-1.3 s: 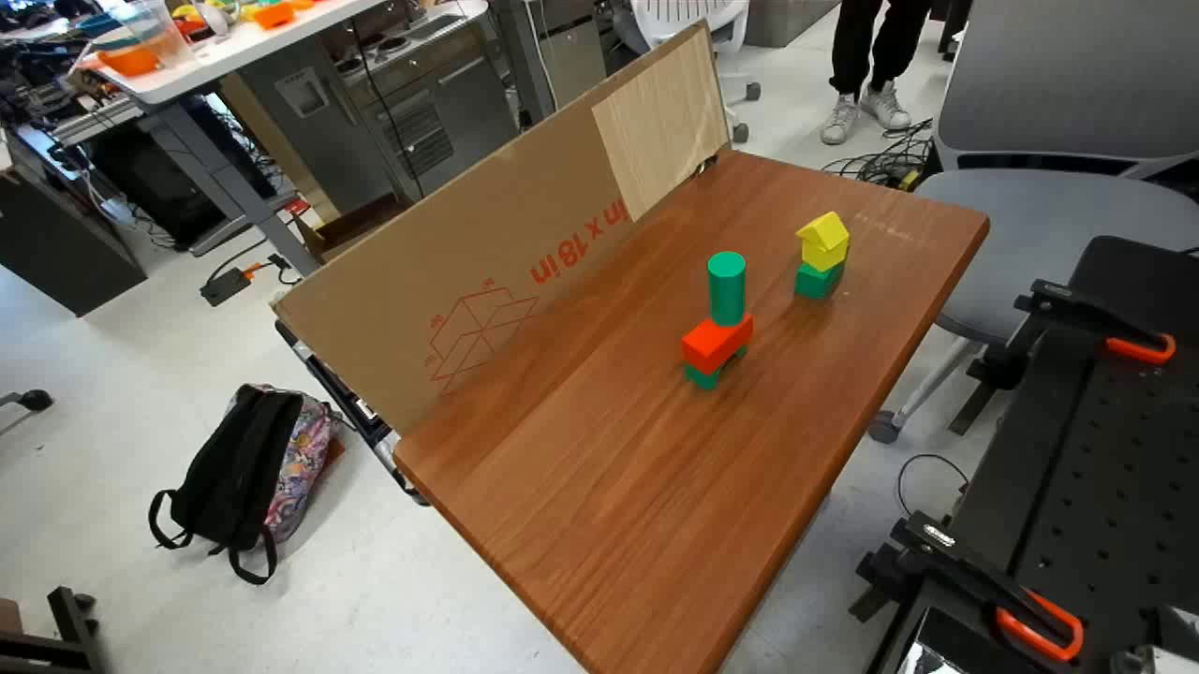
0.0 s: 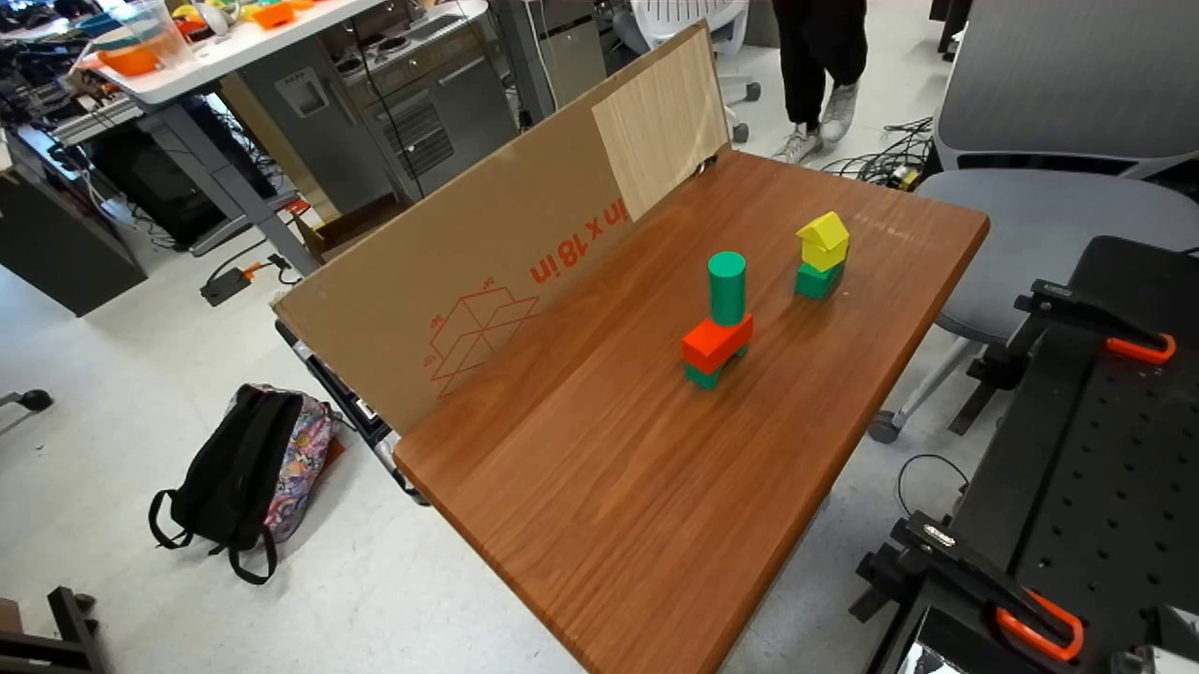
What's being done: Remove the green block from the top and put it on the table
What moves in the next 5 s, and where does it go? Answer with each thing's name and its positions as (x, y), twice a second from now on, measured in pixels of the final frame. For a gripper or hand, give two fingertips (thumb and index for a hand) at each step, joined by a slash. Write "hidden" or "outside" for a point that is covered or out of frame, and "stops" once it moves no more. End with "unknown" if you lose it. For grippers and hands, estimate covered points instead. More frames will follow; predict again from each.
green cylinder block: (727, 290) (727, 290) (727, 290) (727, 290) (727, 290) (727, 290) (728, 279) (731, 251) (733, 223) (730, 213) (724, 216)
human hand: outside outside outside outside outside outside outside outside (148, 135)/(144, 167) (122, 165)/(105, 190) (79, 214)/(41, 228)
gripper: outside (959, 27)/(921, 95) (875, 115)/(824, 186) (821, 178)/(758, 252) (778, 215)/(711, 286) (752, 245)/(689, 315) (753, 253)/(701, 309) (746, 274)/(724, 298) (750, 238)/(727, 261) (740, 201)/(720, 219) (729, 218)/(712, 234)

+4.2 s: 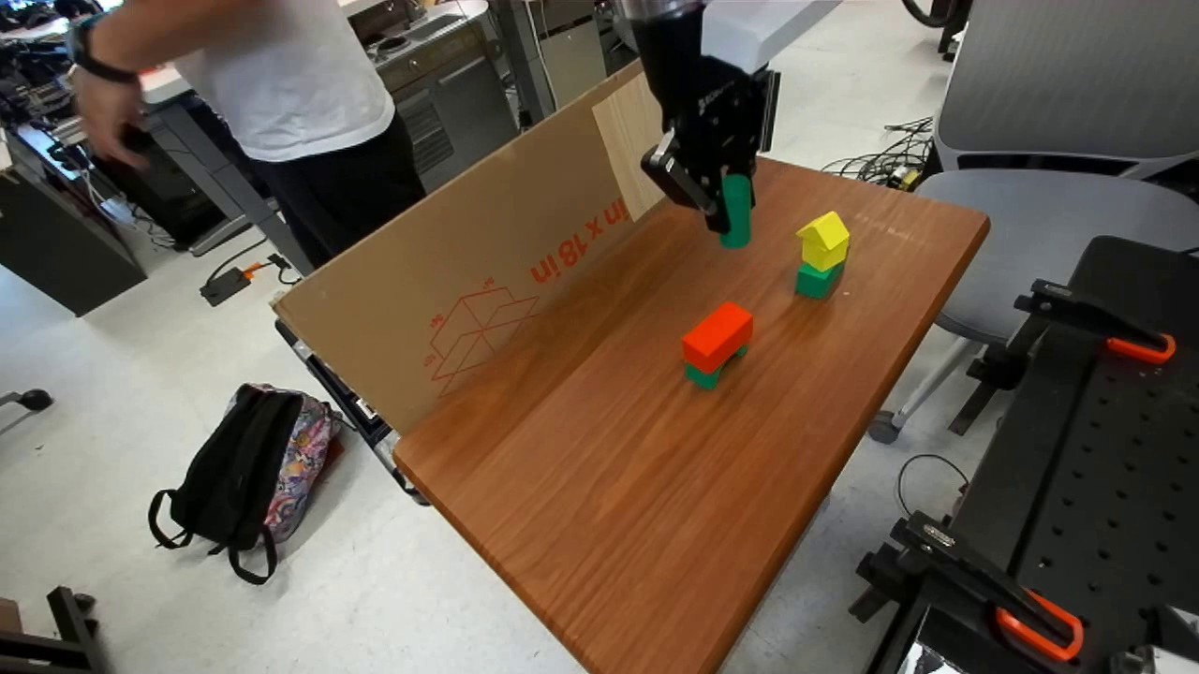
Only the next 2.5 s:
human hand: (148, 135)/(144, 167) (105, 184)/(80, 205) (62, 234)/(15, 243) outside outside outside
gripper: (744, 208)/(723, 229) (737, 213)/(718, 230) (730, 215)/(712, 232) (742, 182)/(700, 221) (757, 109)/(714, 157) (775, 91)/(731, 143)

